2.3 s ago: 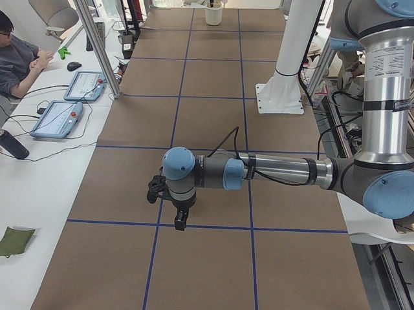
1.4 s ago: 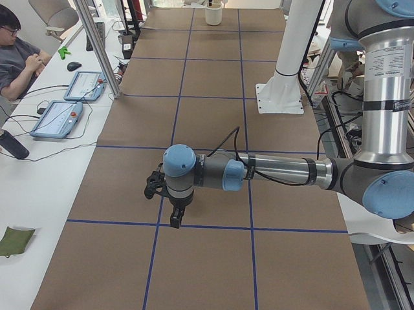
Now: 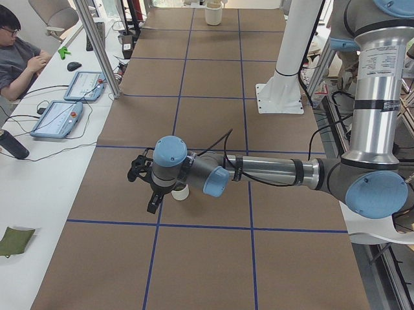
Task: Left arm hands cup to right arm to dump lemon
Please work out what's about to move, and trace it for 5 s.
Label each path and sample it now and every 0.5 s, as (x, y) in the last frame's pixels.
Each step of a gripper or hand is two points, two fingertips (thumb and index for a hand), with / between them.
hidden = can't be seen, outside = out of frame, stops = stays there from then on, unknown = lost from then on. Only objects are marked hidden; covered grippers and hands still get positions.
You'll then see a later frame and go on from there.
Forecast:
white cup: (180, 190) (180, 190) (180, 190) (180, 190) (181, 189) (181, 184) (164, 150) (151, 117) (160, 91) (168, 70) (174, 66)
robot's left gripper: (154, 208)/(164, 187) (164, 205)/(172, 185) (172, 202)/(177, 183) (174, 202)/(180, 185) (177, 195)/(178, 192) (177, 186)/(177, 185) (163, 154)/(163, 153) (151, 116)/(151, 115) (160, 82)/(160, 82) (175, 69)/(174, 69) (179, 64)/(178, 64)
robot's right gripper: (201, 6)/(198, 1) (198, 13)/(194, 9) (196, 20)/(193, 15) (196, 21)/(193, 16) (196, 21)/(193, 16) (195, 21)/(190, 16) (188, 24)/(183, 20) (182, 32)/(176, 27) (179, 46)/(172, 38) (185, 58)/(177, 48) (190, 62)/(182, 51)

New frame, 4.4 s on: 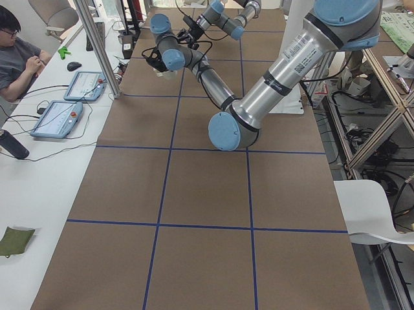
white cup: (166, 71) (172, 67) (178, 63) (183, 60) (186, 58) (187, 57) (188, 56) (188, 56) (189, 56) (189, 56) (188, 50)
robot's left gripper: (172, 71)/(171, 70) (178, 65)/(178, 65) (182, 62)/(181, 61) (188, 59)/(187, 59) (190, 57)/(190, 57) (192, 56)/(192, 55) (193, 56)/(193, 56) (194, 56)/(193, 56) (194, 55)/(194, 54) (195, 55)/(194, 54) (194, 59)/(183, 50)
robot's right gripper: (183, 56)/(175, 46) (188, 62)/(181, 51) (192, 64)/(185, 52) stops

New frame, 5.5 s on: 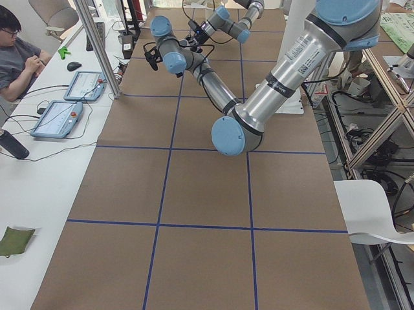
white cup: (186, 44) (183, 34) (182, 24) (194, 13) (202, 8) (210, 5) (214, 3) stops
robot's left gripper: (179, 76)/(170, 62) (164, 115)/(164, 99) (148, 158)/(158, 143) (143, 179)/(156, 164) (144, 184)/(158, 168) stops
robot's right gripper: (186, 60)/(181, 52) (181, 48)/(177, 42) (186, 33)/(183, 27) (198, 22)/(194, 16) (205, 14)/(203, 11) (210, 7)/(209, 8) outside/(216, 5) outside/(217, 4) outside/(214, 1) outside outside

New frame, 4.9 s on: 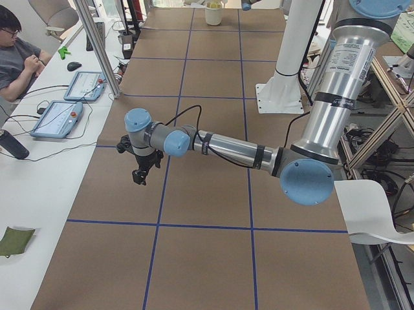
white cup: (214, 0) (214, 0) (214, 0) (214, 0) (213, 1) (212, 2) (205, 5) (197, 8) (188, 13) (180, 27) (172, 41)
robot's left gripper: (144, 184)/(157, 168) (144, 184)/(157, 168) (144, 184)/(157, 168) (144, 184)/(158, 169) (145, 186)/(158, 170) (146, 188)/(159, 172) (147, 188)/(160, 173) (147, 189)/(160, 173) (147, 187)/(159, 171) (144, 175)/(154, 159) (145, 144)/(150, 127)
robot's right gripper: outside outside outside outside outside outside/(216, 4) (215, 5)/(214, 8) (208, 12)/(206, 13) (190, 16)/(188, 18) (177, 32)/(176, 32) (172, 49)/(170, 46)

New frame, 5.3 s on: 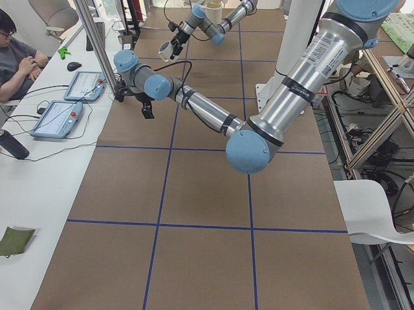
human hand on the left: (30, 57)/(36, 63) (20, 66)/(26, 74) (11, 74)/(17, 84) (8, 75)/(14, 85) (6, 76)/(11, 86) (5, 76)/(11, 86) (5, 76)/(11, 86) (5, 76)/(11, 86) (9, 76)/(15, 84) (17, 77)/(25, 81) outside
human hand on the right: (32, 70)/(32, 79) (17, 70)/(16, 79) (3, 70)/(2, 79) outside outside outside outside outside outside (16, 75)/(21, 81) (23, 75)/(25, 81)
robot's left gripper: (152, 118)/(153, 102) (164, 92)/(161, 78) (169, 87)/(164, 73) (175, 85)/(170, 72) (179, 83)/(175, 69) (182, 80)/(179, 71) (183, 78)/(181, 74) (182, 77)/(182, 76) stops
robot's right gripper: (171, 59)/(168, 53) (172, 69)/(167, 59) (177, 76)/(172, 65) (181, 80)/(177, 68) (182, 81)/(178, 69) (182, 81)/(178, 69) (182, 81)/(178, 69) (182, 81)/(178, 69) (183, 81)/(178, 69) (189, 81)/(184, 69) (193, 76)/(187, 64)

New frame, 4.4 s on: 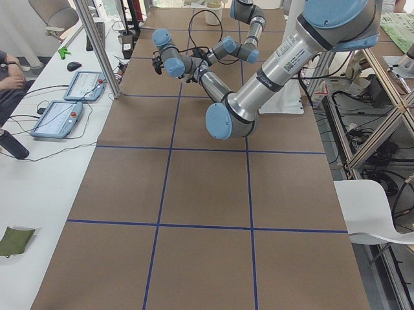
white cup: hidden hidden hidden (173, 83) (172, 99) (170, 120) (174, 147) (179, 174) (182, 179) (184, 182) (184, 183)
human hand on the left: (17, 77)/(25, 81) outside outside outside outside (16, 101)/(18, 108) (16, 101)/(19, 108) stops
human hand on the right: (13, 75)/(19, 81) (23, 75)/(25, 81) outside outside outside outside outside outside outside outside outside
robot's left gripper: (182, 77)/(182, 77) (182, 79)/(182, 78) (180, 81)/(180, 81) (174, 85)/(174, 84) (166, 96)/(166, 95) (164, 120)/(164, 120) (169, 156)/(169, 155) (174, 178)/(174, 177) (176, 182)/(176, 181) (178, 183)/(179, 181) (173, 189)/(181, 174)
robot's right gripper: (187, 82)/(182, 70) (193, 77)/(187, 65) (192, 71)/(186, 60) (181, 61)/(176, 52) (176, 49)/(173, 41) (180, 36)/(178, 29) (185, 22)/(183, 15) (191, 15)/(187, 9) stops

